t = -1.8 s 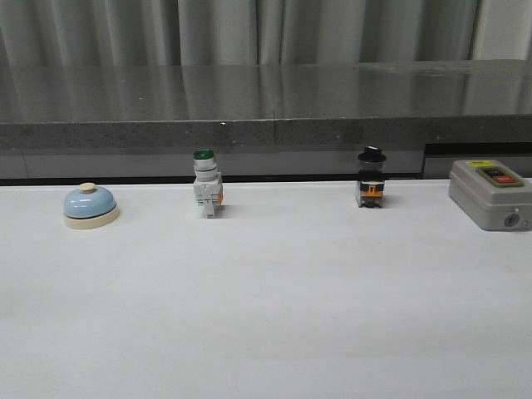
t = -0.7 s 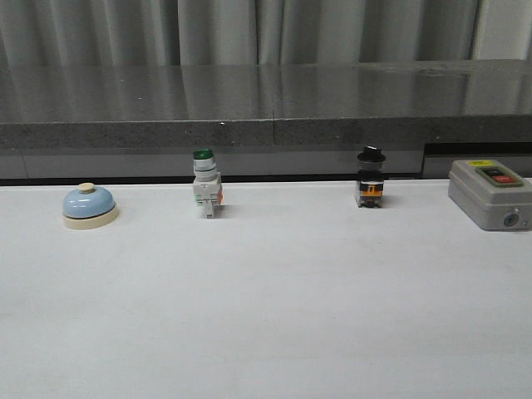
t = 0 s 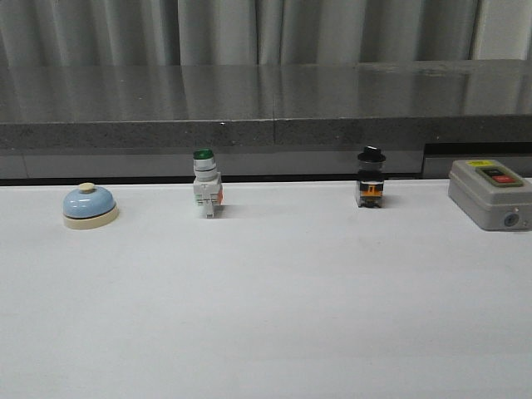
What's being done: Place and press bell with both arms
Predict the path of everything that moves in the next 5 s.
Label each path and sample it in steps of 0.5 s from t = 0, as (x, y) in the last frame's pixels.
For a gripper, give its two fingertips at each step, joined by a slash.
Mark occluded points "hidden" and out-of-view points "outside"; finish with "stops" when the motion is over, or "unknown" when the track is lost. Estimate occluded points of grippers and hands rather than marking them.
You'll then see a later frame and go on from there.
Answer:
blue bell with cream base: (90, 207) (90, 207) (90, 207) (90, 207) (90, 207) (88, 207) (82, 150) (172, 153) (267, 189) (285, 249) (290, 267)
robot's left gripper: outside outside outside (34, 153)/(82, 147) (69, 198)/(112, 194) (77, 221)/(113, 218) (74, 172)/(108, 170) (141, 111)/(176, 110) (263, 210)/(301, 219) (265, 249)/(314, 265) (280, 206)/(302, 211)

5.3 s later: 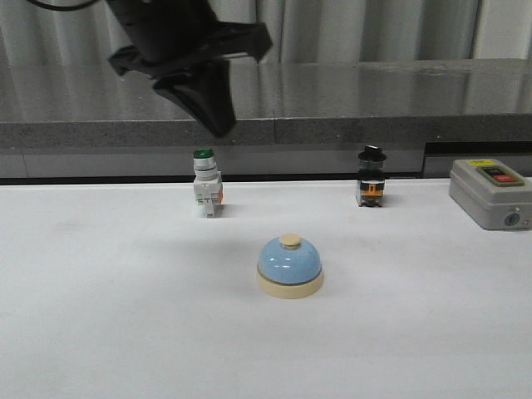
robot's left gripper: (228, 146)/(228, 147) (15, 121)/(15, 121) outside outside outside outside outside stops

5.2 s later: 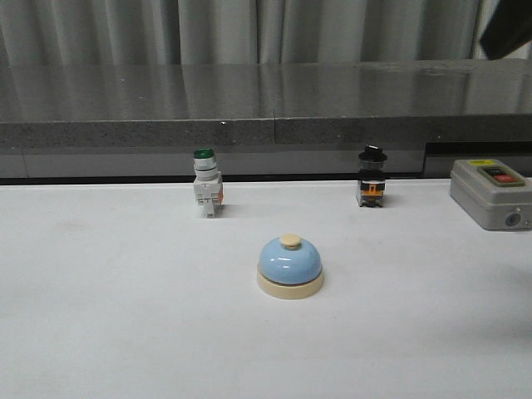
robot's right gripper: outside (372, 110)/(372, 110) (308, 187)/(308, 187) (308, 222)/(308, 222) (384, 159)/(384, 159) outside outside outside outside stops

